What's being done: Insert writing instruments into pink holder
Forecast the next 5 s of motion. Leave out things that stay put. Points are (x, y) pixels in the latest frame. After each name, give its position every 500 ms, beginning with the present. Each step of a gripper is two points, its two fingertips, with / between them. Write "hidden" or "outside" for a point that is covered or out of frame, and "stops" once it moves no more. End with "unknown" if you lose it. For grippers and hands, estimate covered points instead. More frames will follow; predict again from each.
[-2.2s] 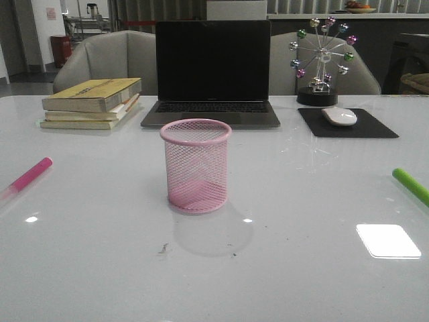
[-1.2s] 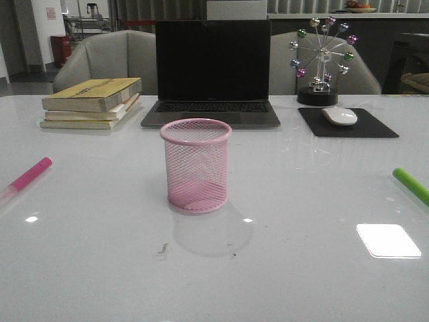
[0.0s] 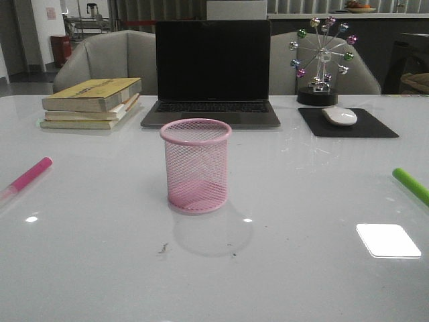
green highlighter pen: (419, 192) (419, 192) (419, 192) (419, 192) (419, 192) (419, 192) (410, 173) (384, 122) (243, 45) (220, 95) (197, 145)
robot's right gripper: outside outside outside (391, 179)/outside (383, 188)/(420, 189) (389, 189)/(417, 190) (393, 192)/(414, 192) (363, 110)/(383, 111) outside/(257, 0) (186, 74)/(206, 74) (189, 83)/(217, 81)

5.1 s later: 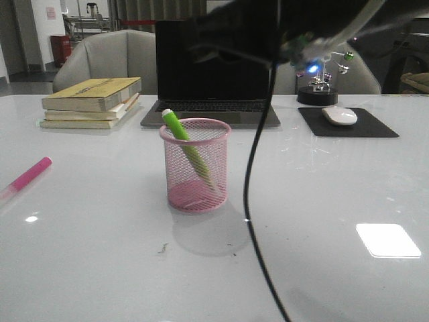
pink highlighter pen: (23, 182) (23, 182) (23, 182) (23, 182) (23, 182) (23, 182) (18, 183) (12, 184) (6, 133) (90, 77) (176, 47)
robot's left gripper: outside outside outside outside outside/(33, 151) (20, 163)/(52, 165) (28, 171)/(48, 171) (29, 173)/(43, 174) (25, 124)/(38, 125) (78, 34)/(93, 34) outside
robot's right gripper: (197, 62)/(226, 61) (333, 9)/(367, 7) outside outside stops

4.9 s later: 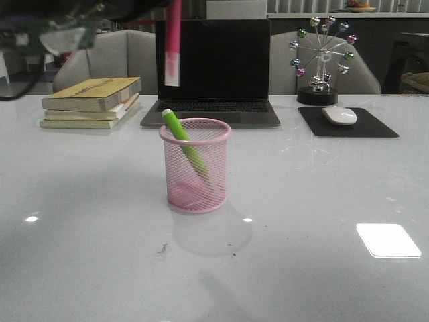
pink highlighter pen: (173, 34) (190, 100) (203, 153) stops
robot's left gripper: outside (210, 69)/(225, 69) (204, 69)/(230, 69) (165, 19)/(191, 18) outside outside outside outside outside outside outside

